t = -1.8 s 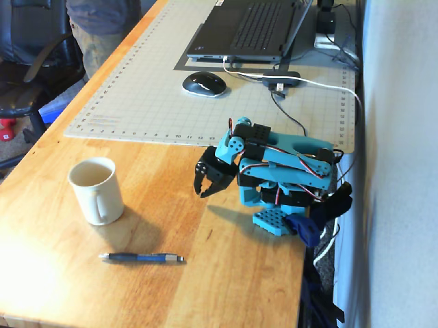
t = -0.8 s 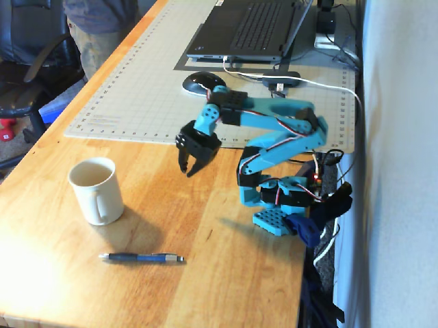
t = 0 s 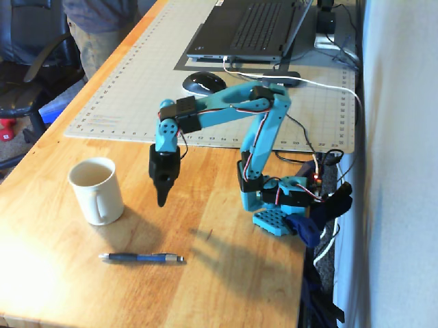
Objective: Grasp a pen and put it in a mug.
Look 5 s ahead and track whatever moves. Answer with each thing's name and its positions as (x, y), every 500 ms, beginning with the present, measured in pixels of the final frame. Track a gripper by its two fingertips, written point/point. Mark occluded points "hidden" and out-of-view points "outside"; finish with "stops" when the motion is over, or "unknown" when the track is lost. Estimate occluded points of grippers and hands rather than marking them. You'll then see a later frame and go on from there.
blue and silver pen: (142, 258) (142, 258) (142, 258) (141, 258) (141, 258) (141, 257) (140, 258) (128, 243) (112, 204) (119, 159) (127, 115)
black robot gripper: (162, 197)/(161, 206) (152, 215)/(153, 229) (150, 235)/(150, 249) (151, 244)/(151, 257) (152, 249)/(153, 261) (154, 253)/(155, 264) (154, 256)/(155, 263) (143, 243)/(144, 250) (128, 204)/(128, 209) (126, 152)/(127, 154) (125, 101)/(126, 100)

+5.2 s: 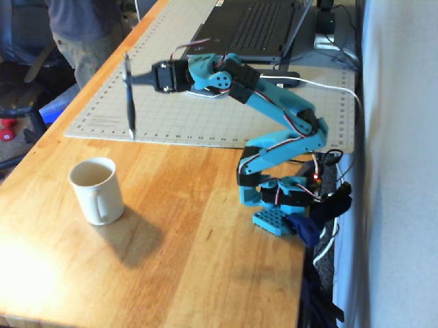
blue and silver pen: (129, 97) (110, 99) (96, 110) (88, 127) (74, 118) (76, 139) (77, 159) (84, 166) (91, 173) (98, 180) (98, 180)
black robot gripper: (124, 81)/(126, 78) (105, 83)/(107, 80) (90, 94)/(92, 91) (81, 113)/(83, 109) (69, 104)/(72, 101) (68, 125)/(71, 122) (68, 146)/(70, 143) (70, 144)/(74, 141) (73, 143)/(78, 138) (76, 141)/(81, 136) (97, 133)/(102, 129)

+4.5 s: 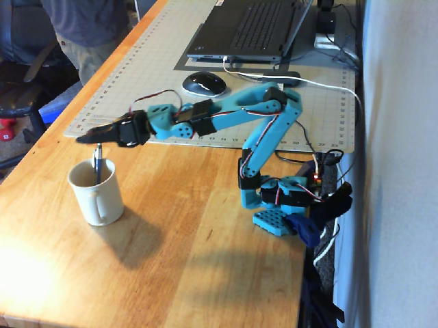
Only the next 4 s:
black robot gripper: (76, 141)/(81, 136) (97, 133)/(102, 129) (118, 125)/(122, 122) (137, 143)/(140, 144) (156, 161)/(158, 166) (189, 188)/(192, 192) (198, 196)/(201, 199) stops

